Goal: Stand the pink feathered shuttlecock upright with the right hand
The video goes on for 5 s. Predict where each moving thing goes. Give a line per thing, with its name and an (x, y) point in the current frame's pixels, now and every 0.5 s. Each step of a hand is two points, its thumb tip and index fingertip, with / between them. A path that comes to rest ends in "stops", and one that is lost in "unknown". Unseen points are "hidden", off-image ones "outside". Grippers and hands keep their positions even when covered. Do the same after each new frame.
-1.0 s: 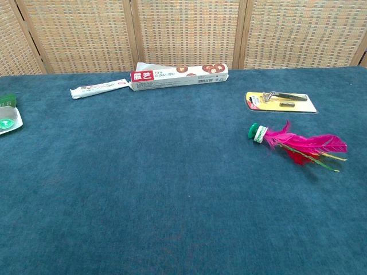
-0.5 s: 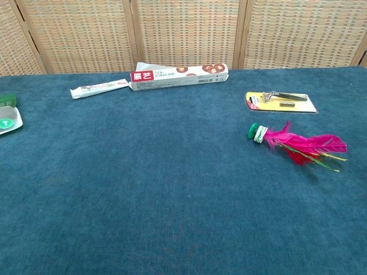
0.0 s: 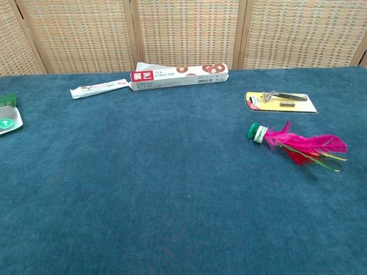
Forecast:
pink feathered shuttlecock: (297, 144) (297, 144) (297, 144) (297, 144) (297, 144) (297, 144) (297, 144) (295, 140) (296, 131) (301, 120) (306, 114)
right robot hand: outside (366, 136)/(362, 90) (329, 145)/(318, 115) (325, 155)/(317, 132) (331, 151)/(325, 136) (334, 150)/(330, 139) (333, 150)/(331, 140) (328, 144)/(328, 135) (328, 125)/(328, 116) (327, 100)/(327, 92) (323, 89)/(322, 80)

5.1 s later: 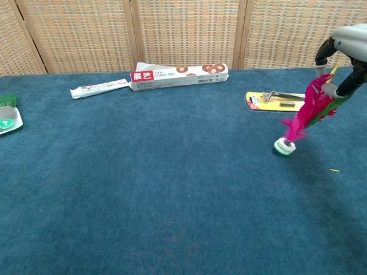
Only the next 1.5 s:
pink feathered shuttlecock: (307, 113) (294, 116) (280, 116) (283, 115)
right robot hand: (322, 87)/(321, 78) (322, 91)/(314, 73) (334, 78)/(313, 26) outside

